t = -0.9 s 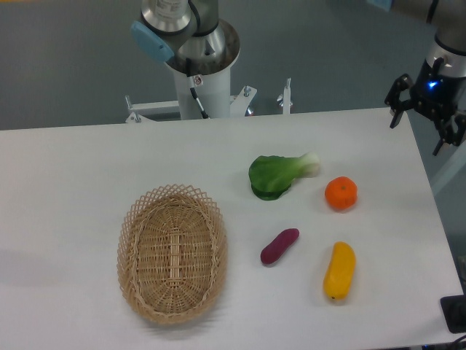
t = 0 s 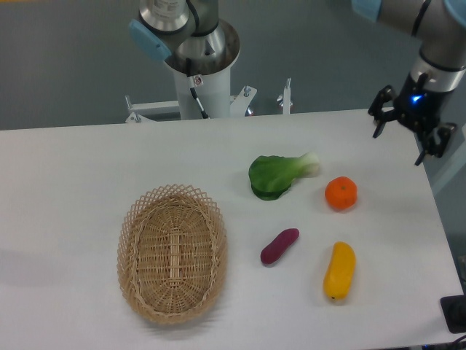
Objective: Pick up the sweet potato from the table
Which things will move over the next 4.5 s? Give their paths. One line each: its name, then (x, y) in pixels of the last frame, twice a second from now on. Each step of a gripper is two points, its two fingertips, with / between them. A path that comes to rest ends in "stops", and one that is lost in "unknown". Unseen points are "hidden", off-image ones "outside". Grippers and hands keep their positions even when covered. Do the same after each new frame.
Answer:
purple sweet potato: (280, 246) (280, 246) (280, 246) (280, 246) (280, 246) (278, 246) (284, 246) (309, 228) (345, 196) (370, 176)
gripper: (418, 161)/(379, 136) (365, 196)/(326, 174) (313, 241)/(277, 220) (300, 246)/(268, 225) (294, 252)/(263, 231) (287, 250)/(268, 237) (286, 248)/(276, 241) (315, 237)/(303, 229) (355, 201)/(342, 192) (383, 177)/(370, 167)

